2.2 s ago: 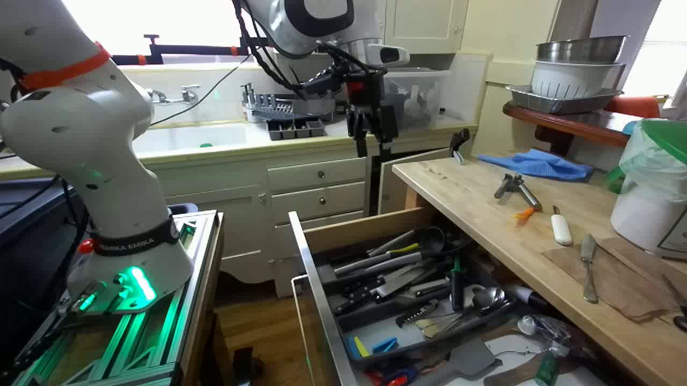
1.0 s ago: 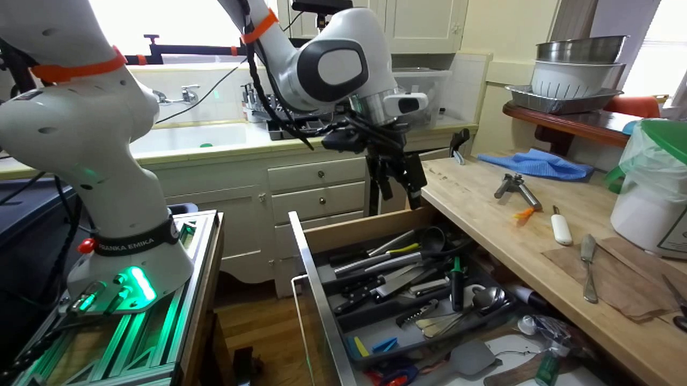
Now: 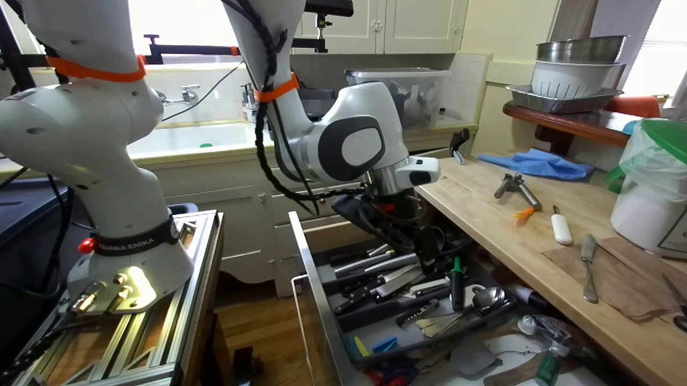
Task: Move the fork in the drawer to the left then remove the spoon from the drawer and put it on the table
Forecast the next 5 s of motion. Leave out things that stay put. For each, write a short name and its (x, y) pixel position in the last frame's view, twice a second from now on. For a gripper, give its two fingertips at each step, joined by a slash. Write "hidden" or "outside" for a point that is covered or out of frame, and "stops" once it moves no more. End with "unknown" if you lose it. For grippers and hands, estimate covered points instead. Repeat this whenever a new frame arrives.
silver fork: (455, 315) (455, 315) (455, 315) (455, 315) (455, 315) (455, 315) (455, 315) (455, 315) (455, 315) (455, 314) (450, 299)
gripper: (428, 271)/(401, 255) (443, 293)/(417, 272) (466, 312)/(439, 289) (470, 313)/(459, 304) (477, 313)/(465, 301) (471, 305)/(460, 295) (469, 311)/(461, 303) (470, 317)/(462, 309) (470, 316)/(468, 314) (468, 319)/(466, 317) (475, 299)/(473, 297)

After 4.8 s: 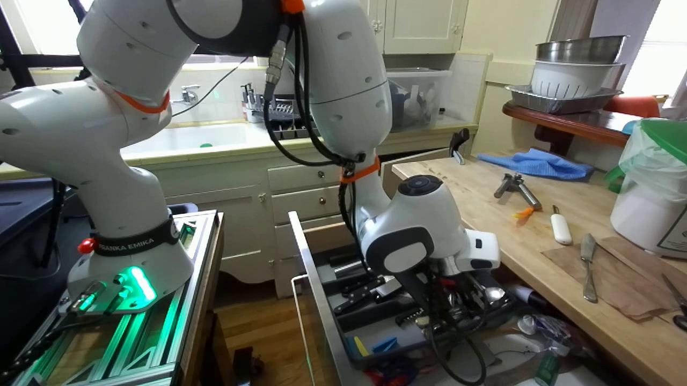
silver fork: (454, 312) (445, 282) (438, 284) (435, 284) (436, 284) (437, 282) (438, 279) (438, 279) hidden hidden hidden
gripper: (472, 315)/(470, 313) (460, 260)/(458, 259) (437, 247)/(436, 246) (430, 258)/(429, 257) (430, 269)/(429, 267) (433, 279)/(429, 275) (445, 287)/(428, 266) (457, 310)/(432, 279) (461, 317)/(446, 302) stops

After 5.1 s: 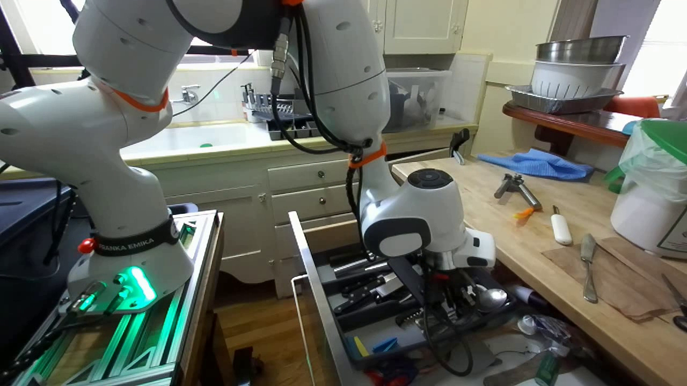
large silver spoon: (467, 310) (467, 310) (467, 306) (456, 291) (432, 266) (410, 241) (409, 224) (437, 213) (496, 228) (509, 229) (517, 223)
gripper: (460, 314)/(451, 305) (458, 313)/(451, 306) (458, 311)/(455, 308) (456, 298)/(453, 295) (434, 277)/(431, 273) (411, 249)/(409, 245) (399, 226)/(397, 222) (433, 213)/(429, 209) (502, 234)/(497, 230) (515, 234)/(509, 230) (515, 228)/(509, 225)

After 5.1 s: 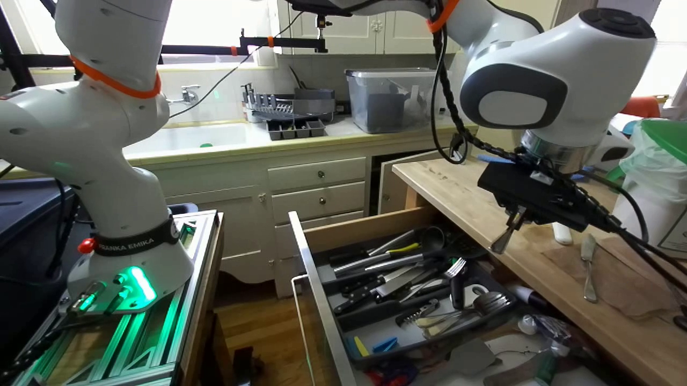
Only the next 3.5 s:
large silver spoon: (518, 222) (540, 230) (547, 229) (547, 229) (543, 233) stops
gripper: (516, 228)/(510, 226) (536, 238)/(530, 236) (553, 239)/(546, 237) (548, 232)/(542, 231) (544, 238)/(539, 237) (553, 240)/(539, 237) (587, 188)/(541, 182) (582, 134)/(524, 127)

